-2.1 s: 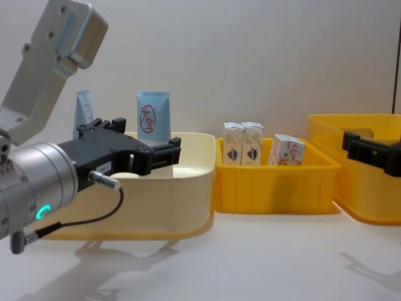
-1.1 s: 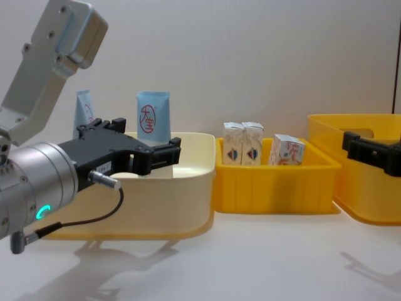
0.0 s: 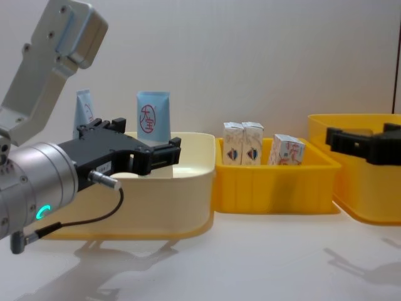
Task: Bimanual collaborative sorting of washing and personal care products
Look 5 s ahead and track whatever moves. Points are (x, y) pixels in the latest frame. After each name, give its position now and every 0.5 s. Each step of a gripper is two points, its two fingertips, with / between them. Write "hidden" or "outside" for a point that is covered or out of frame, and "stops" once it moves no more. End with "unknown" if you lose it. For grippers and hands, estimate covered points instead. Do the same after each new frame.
right gripper: (329, 136)/(387, 132) (301, 132)/(357, 129) (275, 129)/(331, 127) (264, 129)/(321, 129) (263, 131)/(319, 133) (260, 132)/(315, 137) (257, 133)/(312, 140) (257, 136)/(312, 143) (262, 149)/(314, 154) (269, 156)/(310, 158) (274, 156)/(303, 158)

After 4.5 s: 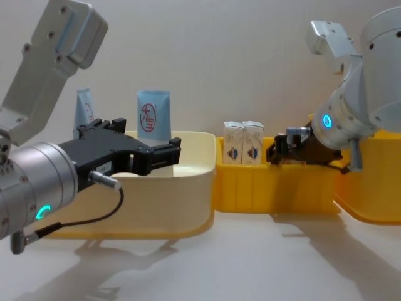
pink and white patterned soap box: (284, 169) (286, 169) (287, 167) (290, 122) (317, 69) (366, 54) (387, 119) hidden hidden hidden hidden
left gripper: (177, 149)/(121, 127) (177, 149)/(121, 127) (177, 149)/(121, 127) (177, 149)/(121, 127) (177, 149)/(121, 127) (177, 149)/(121, 127) (177, 149)/(121, 127) (178, 147)/(122, 125) (179, 144)/(123, 121) (192, 110)/(135, 88) (190, 86)/(131, 65)
right gripper: (269, 156)/(310, 158) (274, 156)/(303, 158) (274, 154)/(303, 156) (278, 109)/(306, 110) (306, 58)/(334, 57) (353, 45)/(381, 43) (372, 79)/(400, 79) (364, 112)/(400, 112) (353, 134)/(400, 134) (352, 140)/(400, 140) (352, 140)/(400, 140)

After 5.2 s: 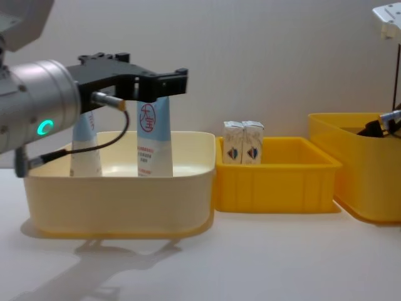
left gripper: (184, 80)/(125, 61) (120, 87)/(59, 69) (100, 102)/(41, 87) (95, 122)/(42, 108) (98, 127)/(48, 113) (113, 125)/(65, 111) (120, 126)/(73, 111) (122, 131)/(75, 115) (114, 140)/(66, 123) (103, 145)/(55, 127) (94, 143)/(56, 129)

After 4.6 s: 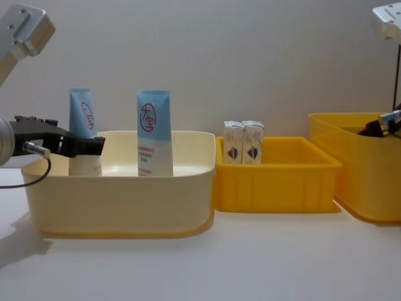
blue and white cleanser tube: (84, 150) (77, 149) (72, 150) (72, 150) (71, 150) (71, 150) (73, 127) (76, 79) (74, 44) (74, 14) (82, 4)
left gripper: (101, 145)/(54, 127) (92, 143)/(57, 130) (85, 141)/(60, 132) (84, 140)/(61, 132) (83, 140)/(61, 132) (82, 139)/(61, 132) (85, 116)/(63, 108) (88, 67)/(66, 61) (87, 30)/(65, 27) (86, 0)/(65, 0) (93, 0)/(72, 0)
right gripper: (352, 140)/(400, 140) (352, 140)/(400, 140) (352, 140)/(400, 140) (352, 140)/(400, 140) (352, 140)/(400, 140) (352, 140)/(400, 140) (352, 140)/(400, 140) (348, 129)/(396, 127) (337, 100)/(383, 93) (324, 69)/(367, 58) (298, 42)/(338, 33)

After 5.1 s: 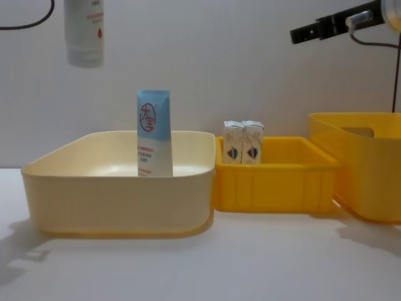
blue and white cleanser tube: (83, 1) (91, 0) (111, 0) (131, 0) (135, 0) (135, 0) (136, 0) (139, 0) (142, 0) (147, 0) (152, 0)
left gripper: (95, 0)/(73, 0) (103, 0)/(82, 0) (122, 0)/(101, 0) (141, 0)/(120, 0) (145, 0)/(124, 0) (146, 0)/(124, 0) (147, 0)/(126, 0) (150, 0)/(128, 0) (152, 0)/(131, 0) (157, 0)/(135, 0) (162, 0)/(141, 0)
right gripper: (293, 37)/(332, 29) (259, 55)/(299, 46) (214, 43)/(256, 37) (169, 31)/(213, 28) (163, 19)/(207, 18) (166, 7)/(209, 7) (166, 5)/(209, 4) (160, 17)/(204, 15) (155, 30)/(199, 25) (148, 36)/(192, 30) (141, 38)/(184, 32)

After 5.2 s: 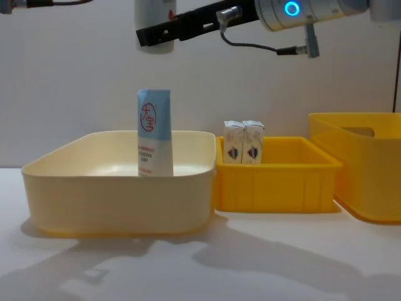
blue and white cleanser tube: (155, 0) (159, 0) (158, 0) (157, 0) (157, 0) (157, 0) (176, 0) (225, 0) (271, 9) (317, 23) (363, 38)
left gripper: (164, 0)/(143, 0) (169, 0)/(147, 0) (169, 0)/(148, 0) (170, 0)/(148, 0) (175, 0)/(143, 0) (181, 0)/(137, 0) (185, 0)/(133, 0) stops
right gripper: (138, 38)/(181, 33) (129, 36)/(171, 31) (128, 35)/(160, 32) (127, 35)/(149, 33) (127, 34)/(147, 33) (127, 34)/(147, 33) (148, 35)/(167, 33) (200, 35)/(217, 32) (249, 46)/(266, 43) (296, 65)/(314, 60) (343, 83)/(362, 78)

